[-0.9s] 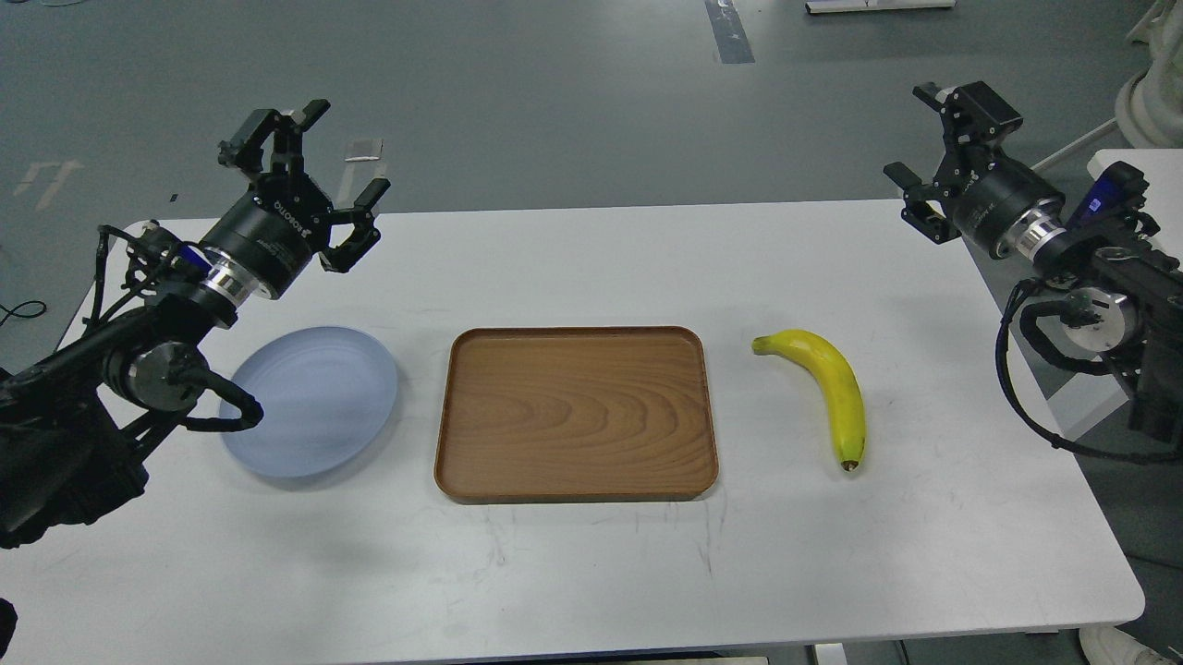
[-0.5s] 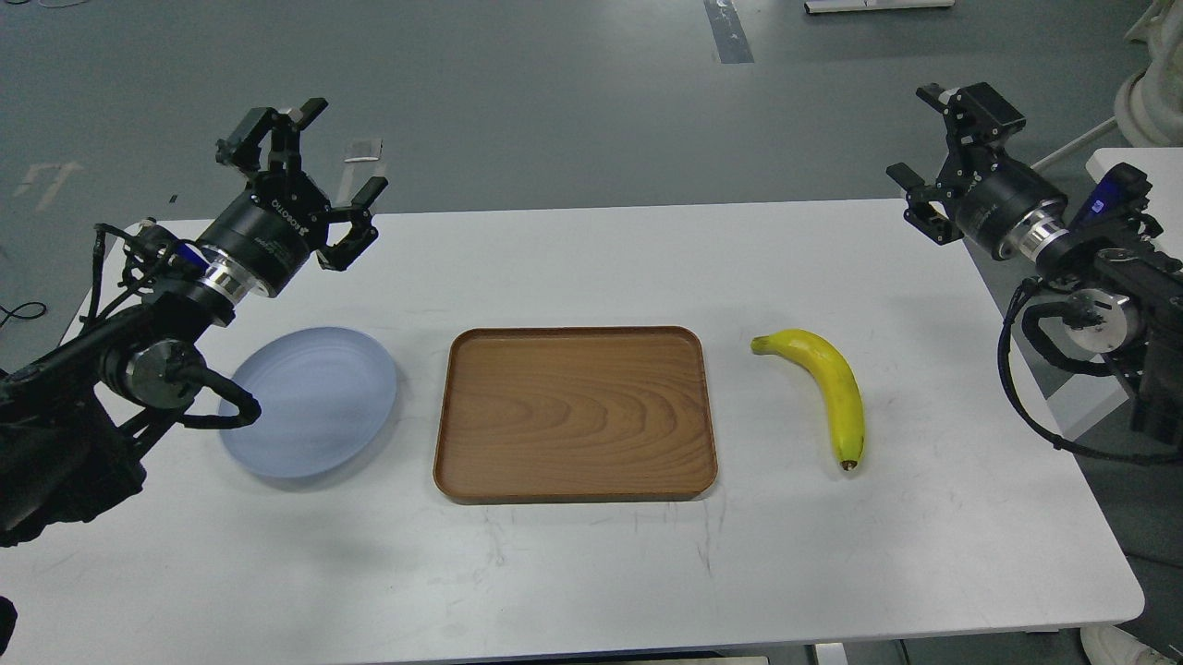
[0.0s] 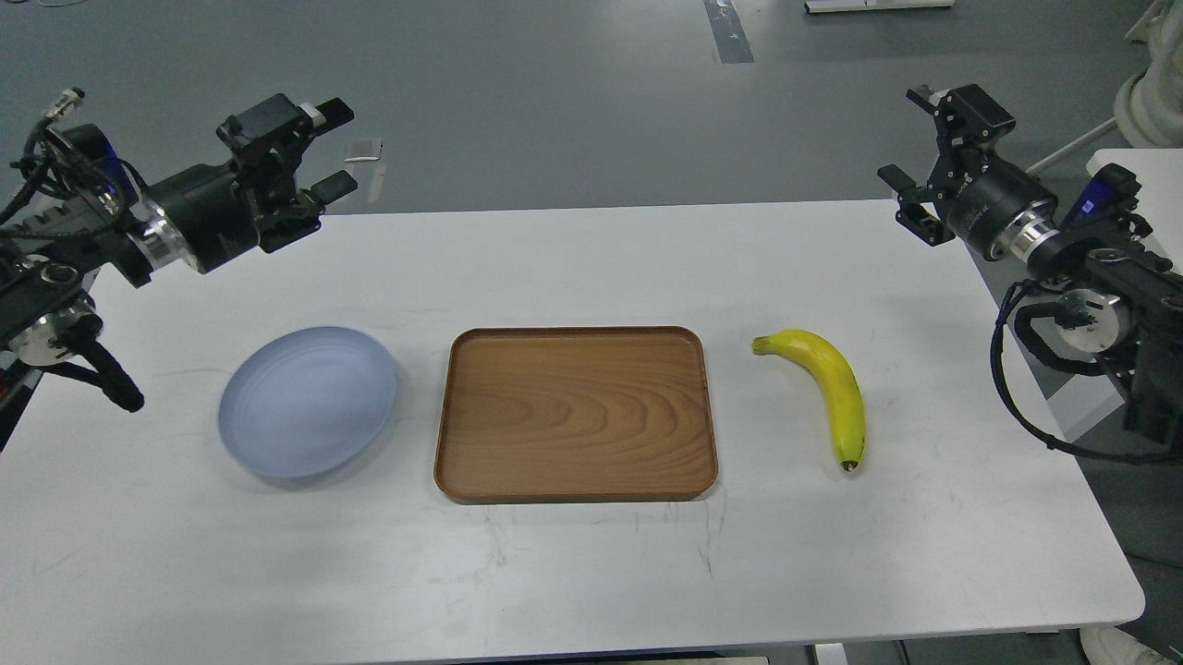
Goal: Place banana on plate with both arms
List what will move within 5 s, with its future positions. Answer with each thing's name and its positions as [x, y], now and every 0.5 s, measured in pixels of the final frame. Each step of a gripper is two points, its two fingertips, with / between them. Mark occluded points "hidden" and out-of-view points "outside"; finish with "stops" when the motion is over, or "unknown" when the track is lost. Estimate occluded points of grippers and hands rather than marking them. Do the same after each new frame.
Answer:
light blue plate: [309, 403] [309, 403] [309, 403] [309, 403] [326, 367] [344, 331] [480, 342] [568, 382] [591, 394] stops
robot's left gripper: [342, 101]/[350, 167] [315, 302]/[258, 284] [259, 383]/[202, 371] [240, 396]/[205, 393] [225, 403]/[225, 403] [235, 362]/[235, 362] [418, 270]/[418, 270] [523, 329]/[523, 329] [533, 341]/[533, 341] [547, 350]/[527, 343] [557, 280]/[505, 278]

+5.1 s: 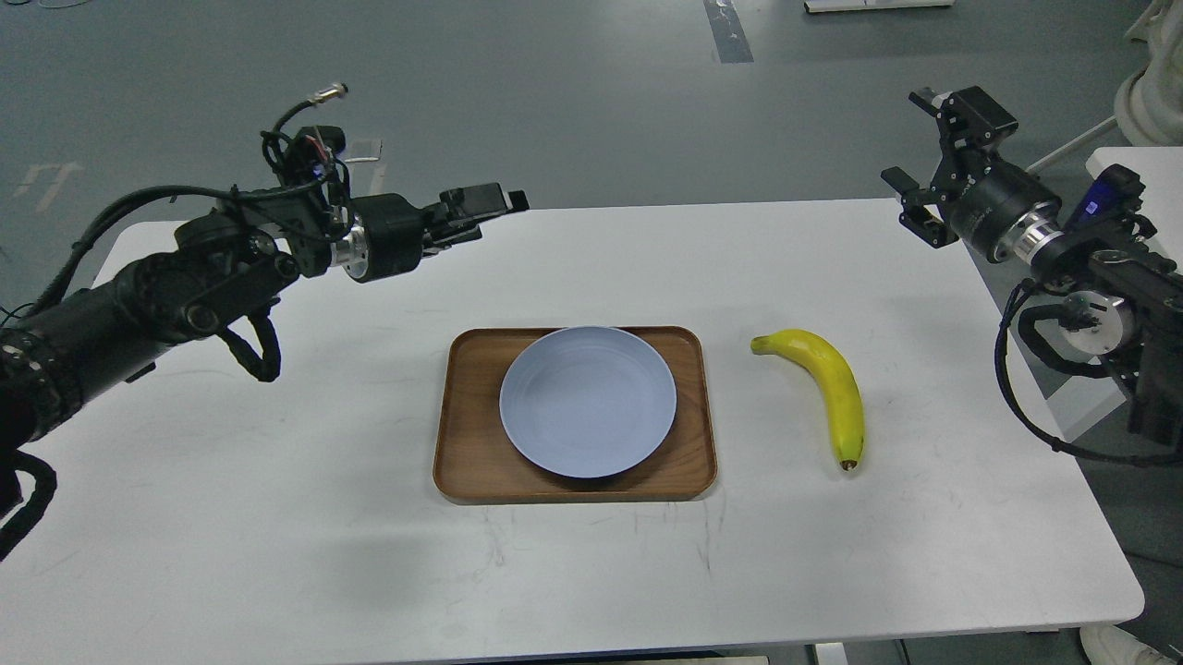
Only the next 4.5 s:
yellow banana: [828, 386] [828, 386] [828, 386] [828, 386] [807, 365] [773, 329] [738, 293] [649, 344] [612, 367] [599, 383]
robot's left gripper: [535, 216]/[490, 237] [239, 108]/[280, 181] [228, 121]/[273, 192] [226, 122]/[270, 192] [225, 122]/[270, 192] [226, 123]/[270, 194] [229, 115]/[274, 186] stops
robot's right gripper: [923, 91]/[893, 164] [913, 110]/[897, 182] [855, 250]/[906, 268] [819, 361]/[876, 354] [825, 387]/[852, 382] [848, 376]/[854, 375] [775, 288]/[782, 286] [641, 352]/[650, 347] [601, 379]/[629, 365] [595, 372]/[647, 349]

